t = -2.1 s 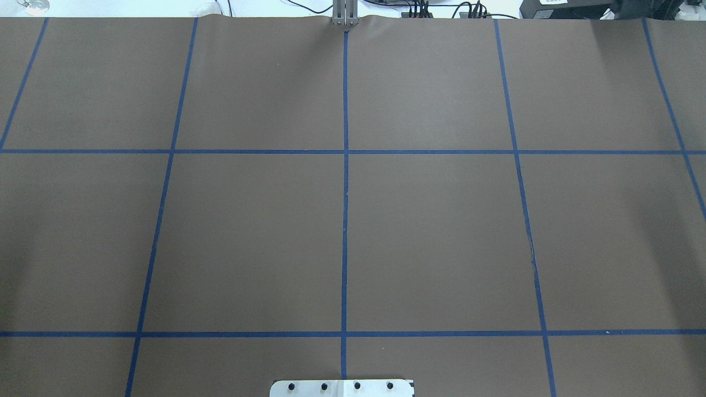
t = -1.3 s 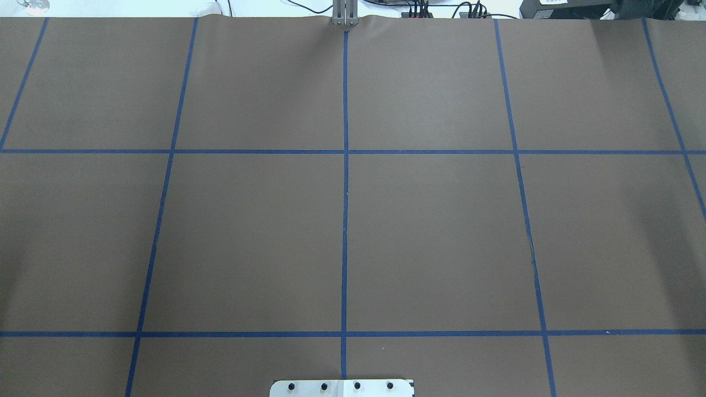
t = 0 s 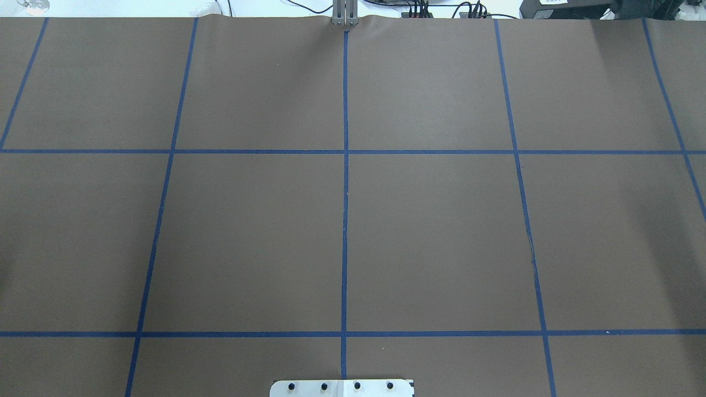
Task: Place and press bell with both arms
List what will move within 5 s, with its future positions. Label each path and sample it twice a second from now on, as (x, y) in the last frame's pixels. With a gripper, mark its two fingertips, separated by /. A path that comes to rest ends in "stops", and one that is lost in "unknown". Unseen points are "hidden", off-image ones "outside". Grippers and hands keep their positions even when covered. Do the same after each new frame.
light blue call bell: hidden hidden hidden hidden hidden hidden hidden hidden hidden (22, 241) (79, 178)
robot's left gripper: outside outside outside outside outside outside outside outside outside (14, 224)/(36, 231) (88, 160)/(112, 166)

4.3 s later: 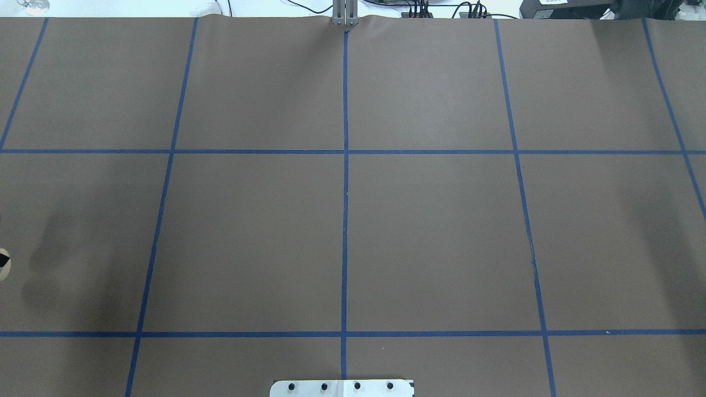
light blue call bell: (1, 265) (58, 201) (161, 158) (275, 167) (325, 191) (339, 211) (342, 216) stops
robot's left gripper: outside/(10, 261) (59, 179)/(82, 186) (156, 144)/(182, 148) (274, 160)/(302, 161) (327, 193)/(354, 192) (326, 204)/(352, 204) (330, 208)/(358, 208) (333, 198)/(373, 197) (306, 158)/(348, 155) (230, 148)/(269, 153) (124, 140)/(160, 154)
robot's right gripper: outside outside outside outside outside outside outside outside outside outside (698, 126)/outside

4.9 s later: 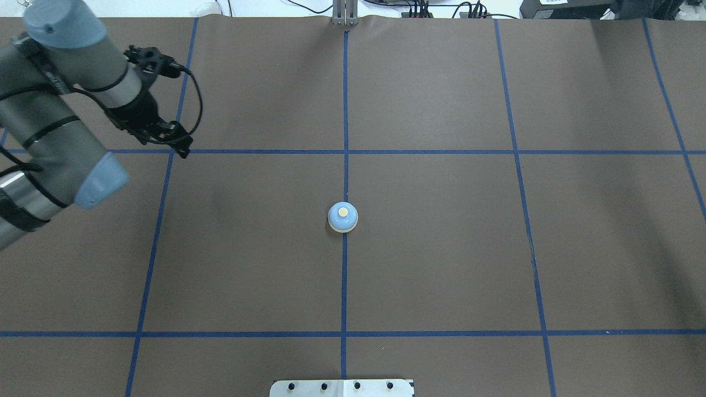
robot's left gripper: (153, 143)/(189, 156) (23, 133)/(60, 149) outside outside outside stops
robot's right gripper: outside (607, 119)/(646, 111) (495, 128)/(538, 129) (427, 156)/(473, 159) (369, 170)/(417, 175) (344, 181)/(379, 185) (349, 194)/(349, 194) (344, 210)/(344, 210) stops

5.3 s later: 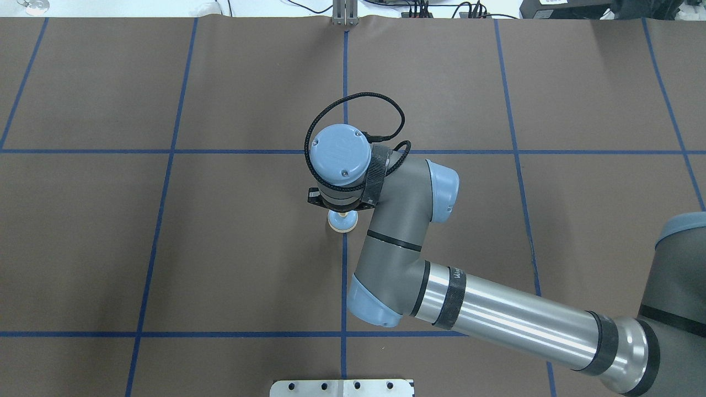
robot's right gripper: (344, 208)/(344, 208) (344, 210)/(344, 210) (342, 207)/(342, 207) (345, 192)/(346, 192) (383, 145)/(415, 148) (507, 102)/(551, 96) (659, 117)/(702, 103) outside outside stops

